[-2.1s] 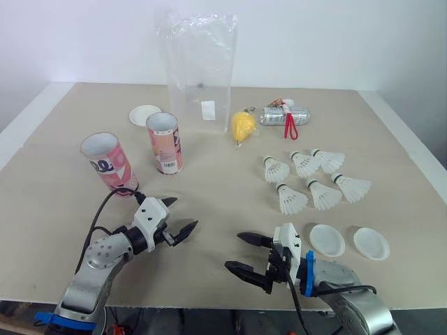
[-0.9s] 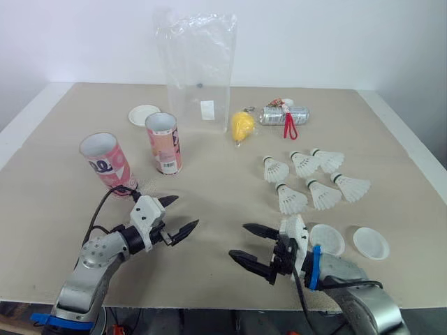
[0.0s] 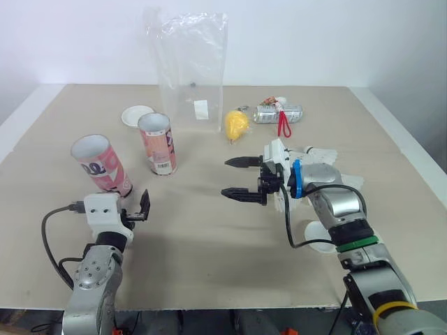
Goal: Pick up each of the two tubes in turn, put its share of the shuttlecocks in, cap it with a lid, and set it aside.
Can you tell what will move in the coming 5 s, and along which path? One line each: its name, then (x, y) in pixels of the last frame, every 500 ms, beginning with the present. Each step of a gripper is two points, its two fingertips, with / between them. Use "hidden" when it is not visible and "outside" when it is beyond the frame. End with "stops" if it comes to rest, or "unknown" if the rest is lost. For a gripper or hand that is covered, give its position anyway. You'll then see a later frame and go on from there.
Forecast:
pink shuttlecock tube: (103, 167) (103, 167) (102, 167) (100, 166) (107, 167) (161, 183) (207, 199) (213, 197) (216, 196) (219, 195) (222, 192)
white shuttlecock: (284, 198) (284, 198) (284, 198) (284, 198) (284, 198) (284, 198) (285, 198) (286, 194) (284, 186) (283, 177) (275, 168)
white plastic lid: (322, 237) (322, 237) (322, 237) (322, 237) (323, 238) (324, 241) hidden (325, 241) (328, 241) (331, 242) (333, 242)
left gripper: (112, 190)/(147, 189) (97, 184)/(131, 182) (97, 182)/(129, 181) (98, 180)/(128, 179) (105, 180)/(133, 182) (154, 194)/(170, 210) (195, 207)/(198, 228) (199, 204)/(201, 225) (202, 203)/(204, 224) (205, 202)/(206, 223) (208, 200)/(210, 221)
right gripper: (224, 163)/(221, 192) (220, 165)/(218, 195) (219, 163)/(216, 194) (219, 162)/(215, 193) (222, 165)/(216, 196) (252, 178)/(235, 203) (283, 190)/(254, 201) (288, 198)/(260, 203) (286, 192)/(266, 196) (283, 185)/(272, 188) (277, 178)/(271, 180)

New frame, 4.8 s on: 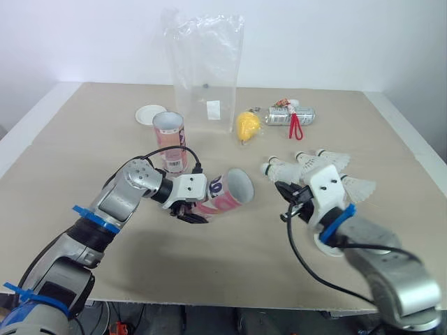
pink shuttlecock tube: (221, 195) (223, 188) (225, 188) (219, 188) (220, 187) (220, 187) (220, 186) (222, 186) stops
white shuttlecock: (282, 172) (264, 161) (244, 172) hidden hidden hidden hidden hidden hidden hidden hidden
white shuttlecock: (279, 169) (279, 169) (279, 169) (279, 169) (279, 169) (279, 169) (280, 167) (285, 156) (280, 155) (261, 166) (249, 172)
left gripper: (207, 201)/(208, 222) (210, 198)/(212, 219) (212, 198)/(214, 219) (207, 198)/(209, 218) (207, 197)/(209, 217) (207, 196)/(209, 216) (208, 195)/(209, 216) (209, 195)/(210, 215) stops
right gripper: (281, 181)/(275, 183) (271, 172)/(265, 177) (252, 173)/(251, 191) (312, 136)/(281, 156) (301, 146)/(272, 160) (291, 155)/(263, 164) (282, 161)/(257, 165) (281, 154)/(267, 156) (274, 157)/(268, 159) (261, 174)/(253, 180) (244, 155)/(244, 187)

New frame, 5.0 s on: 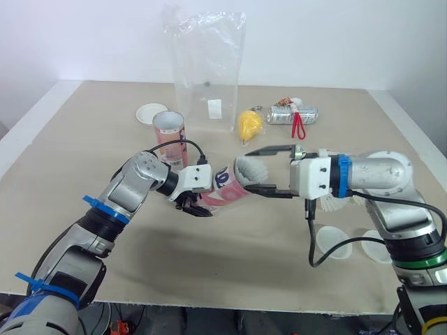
pink shuttlecock tube: (225, 185) (225, 185) (229, 186) (234, 187) (233, 187) (233, 187) (234, 186) stops
white shuttlecock: (329, 195) (329, 195) (329, 195) (329, 195) (330, 193) (332, 190) (315, 173) (278, 160) (258, 172) (251, 176) (249, 177)
left gripper: (211, 194)/(213, 215) (211, 194)/(213, 214) (215, 194)/(217, 214) (219, 195)/(221, 216) (219, 195)/(220, 216) (219, 195)/(220, 216) (220, 195)/(221, 215) stops
right gripper: (244, 155)/(244, 187) (294, 131)/(279, 172) (335, 191)/(306, 202) (340, 200)/(312, 206) (329, 193)/(311, 195) (322, 187)/(313, 187) (305, 175)/(299, 177) (272, 170)/(266, 174) (256, 158)/(258, 187) (273, 132)/(269, 174) (257, 166)/(257, 181)

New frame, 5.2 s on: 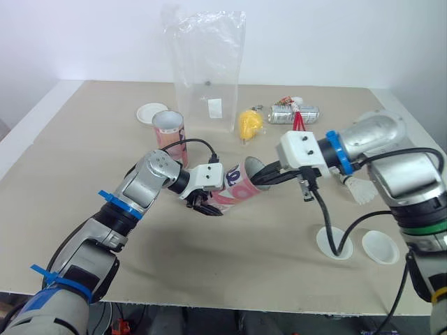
pink shuttlecock tube: (237, 185) (235, 185) (231, 184) (232, 184) (234, 184) (237, 188) (241, 191) (242, 192) stops
white plastic lid: (333, 242) (330, 241) (325, 237) (327, 239) (329, 240) (331, 241) (333, 241) (333, 241) (333, 242) (328, 226) (317, 199)
left gripper: (222, 194)/(223, 214) (221, 194)/(222, 214) (217, 193)/(219, 214) (219, 193)/(221, 214) (222, 193)/(223, 214) (233, 196)/(237, 216) (243, 198)/(251, 219) (244, 199)/(251, 220) (244, 199)/(252, 220) (245, 201)/(252, 222) (245, 203)/(252, 224)
right gripper: (250, 179)/(252, 184) (237, 185)/(240, 188) (232, 185)/(234, 188) (249, 182)/(251, 186) (267, 179)/(268, 183) (299, 194)/(299, 201) (329, 210)/(327, 224) (332, 208)/(328, 237) (330, 218)/(328, 237) (322, 209)/(322, 214) (311, 181)/(310, 184)

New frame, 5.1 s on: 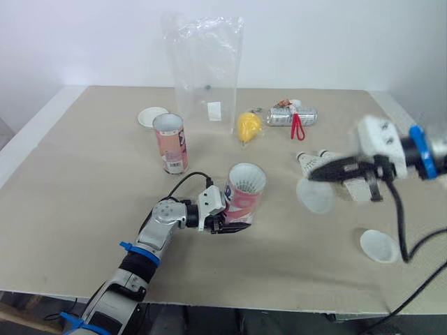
white plastic lid: (315, 194) (271, 178) (251, 178) (252, 175) (253, 173) (254, 172) (254, 176) stops
right gripper: (309, 175)/(308, 179) (261, 158)/(262, 164) (240, 162)/(241, 167) (241, 158)/(242, 163) (242, 154)/(244, 159) (243, 154)/(245, 159) (243, 159)/(245, 164) (243, 163)/(245, 168) stops

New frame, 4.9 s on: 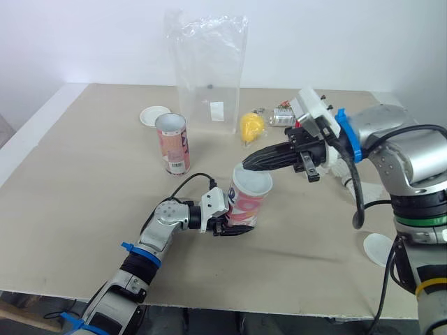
pink shuttlecock tube: (247, 198) (247, 197) (244, 197) (242, 197) (241, 199) (242, 200) (244, 201) (241, 203) (238, 204) (236, 205) (234, 207)
white plastic lid: (253, 179) (251, 179) (248, 179) (245, 179) (245, 182) (246, 183) (249, 184) (245, 186) (242, 187) (239, 189) (237, 190)
left gripper: (247, 206)/(254, 227) (247, 206)/(254, 227) (245, 206)/(252, 227) (243, 205)/(250, 226) (242, 207)/(249, 228) (243, 208)/(250, 229) (245, 208)/(252, 232) (239, 203)/(244, 236) (223, 206)/(228, 238) (207, 213)/(213, 246) (204, 215)/(211, 248)
right gripper: (242, 163)/(243, 167) (240, 173)/(242, 177) (236, 177)/(238, 181) (231, 178)/(233, 182) (230, 181)/(231, 185) (240, 173)/(241, 178) (280, 155)/(278, 162) (277, 207)/(270, 228) (251, 212)/(243, 241) (238, 210)/(228, 240) (228, 212)/(217, 239)

